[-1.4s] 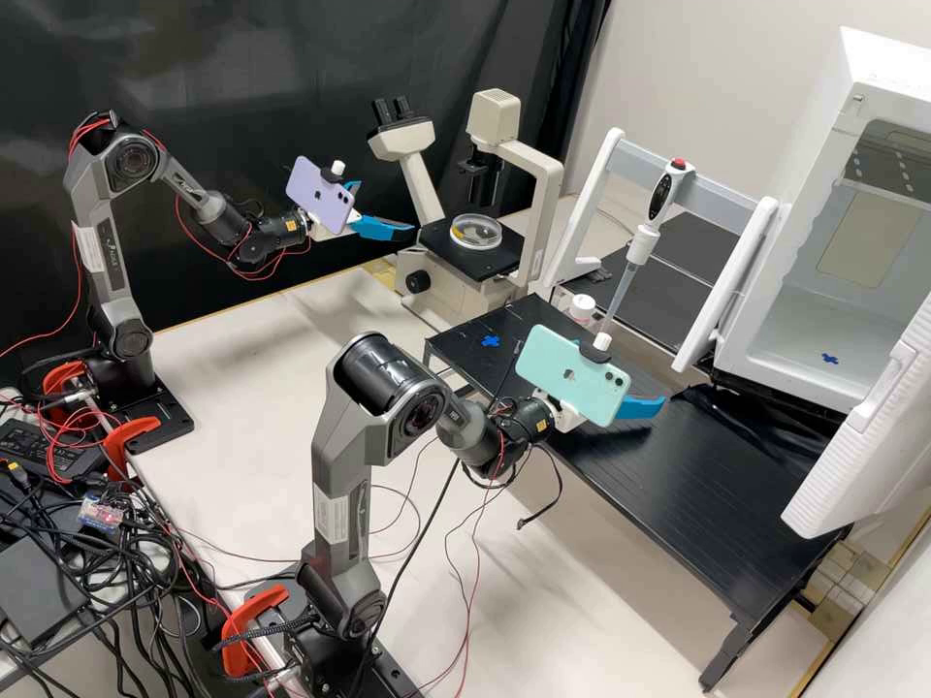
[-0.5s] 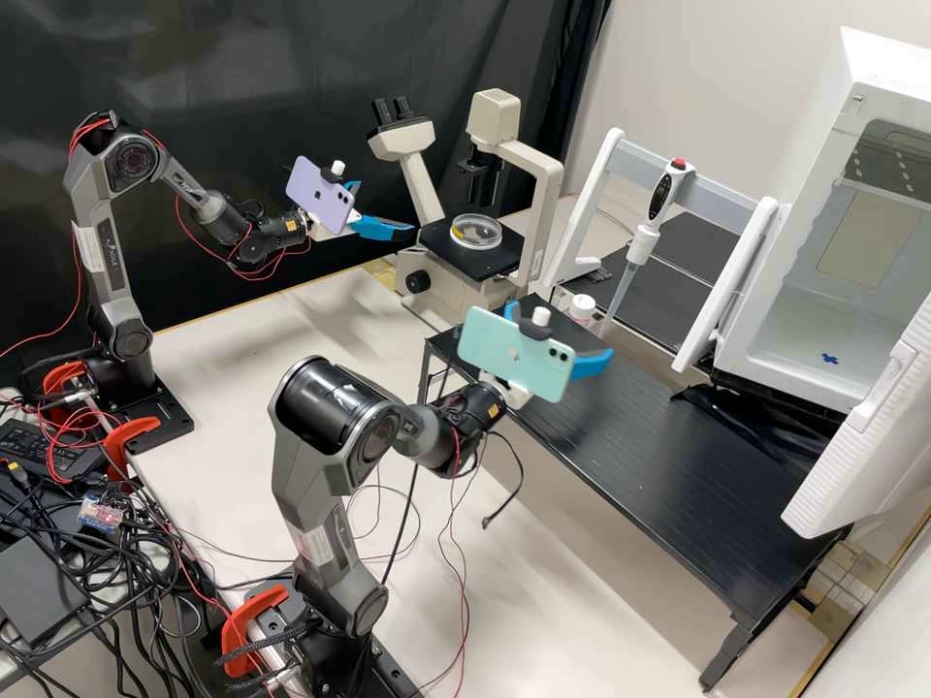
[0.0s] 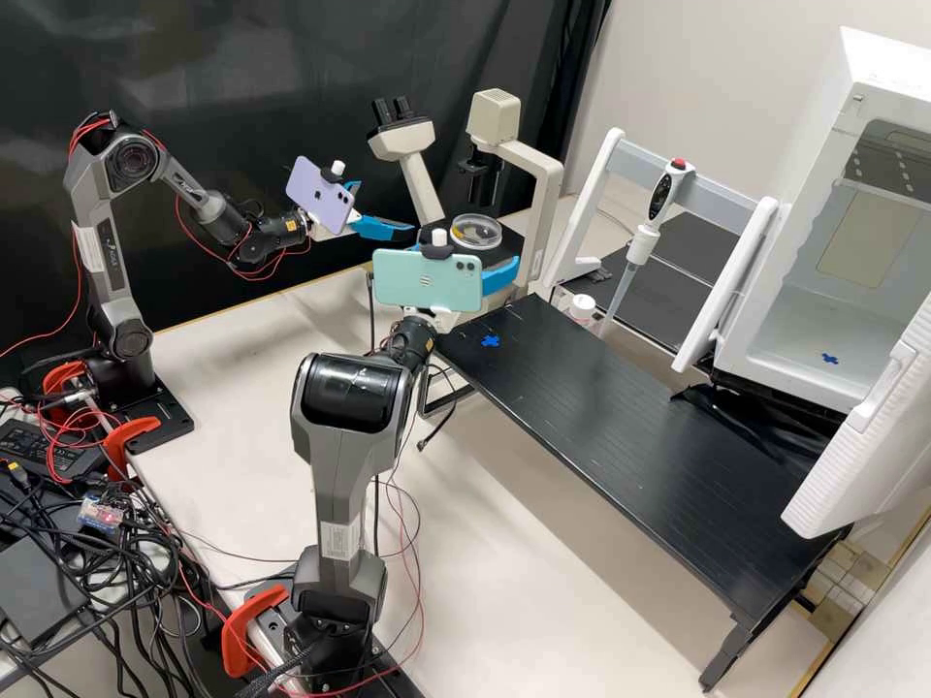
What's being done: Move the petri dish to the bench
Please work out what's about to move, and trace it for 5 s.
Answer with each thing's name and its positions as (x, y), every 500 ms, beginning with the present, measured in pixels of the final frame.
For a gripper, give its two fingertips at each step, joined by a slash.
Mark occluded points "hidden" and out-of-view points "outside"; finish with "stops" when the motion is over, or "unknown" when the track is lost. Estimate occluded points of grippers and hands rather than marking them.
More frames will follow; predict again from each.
robot's right gripper: (516, 262)/(431, 247) (491, 239)/(411, 224) (494, 241)/(421, 220) (504, 251)/(434, 230) (494, 260)/(423, 230) (495, 232)/(422, 205) (505, 247)/(436, 229) (520, 266)/(455, 239) (513, 262)/(448, 237) (508, 260)/(443, 237) (497, 257)/(451, 240)

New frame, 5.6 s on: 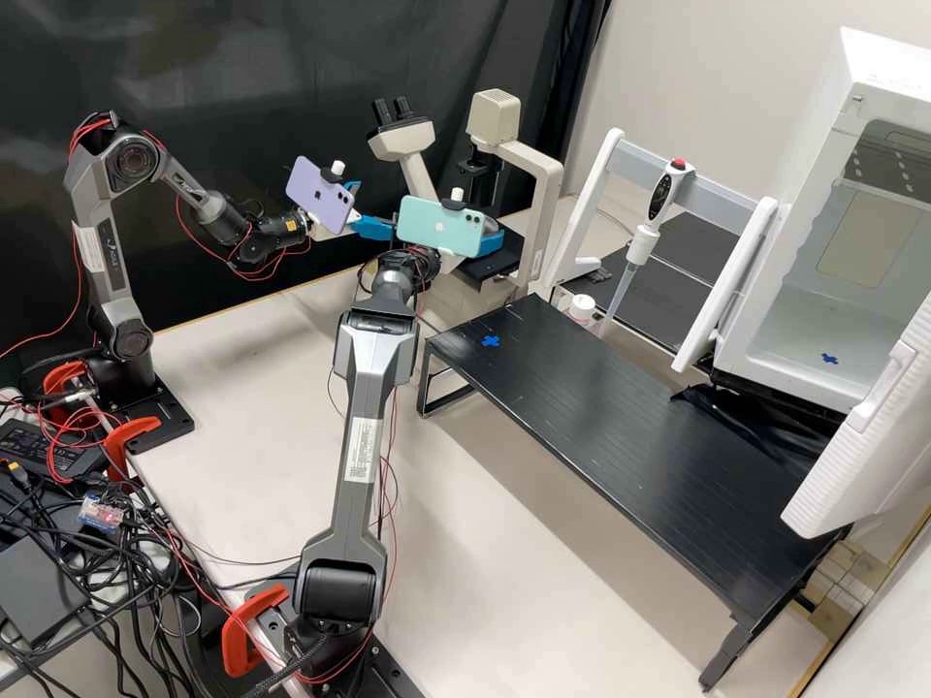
clear petri dish: (474, 230) (472, 231) (475, 239) (482, 267) (491, 300) (499, 332) stops
robot's right gripper: (495, 257)/(449, 241) (493, 261)/(446, 245) (497, 266)/(450, 250) (485, 265)/(434, 250) (490, 304)/(436, 287) (530, 350)/(476, 326) (524, 344)/(470, 319) (526, 340)/(472, 315) (529, 340)/(475, 317) (543, 349)/(468, 315) (546, 351)/(471, 317)

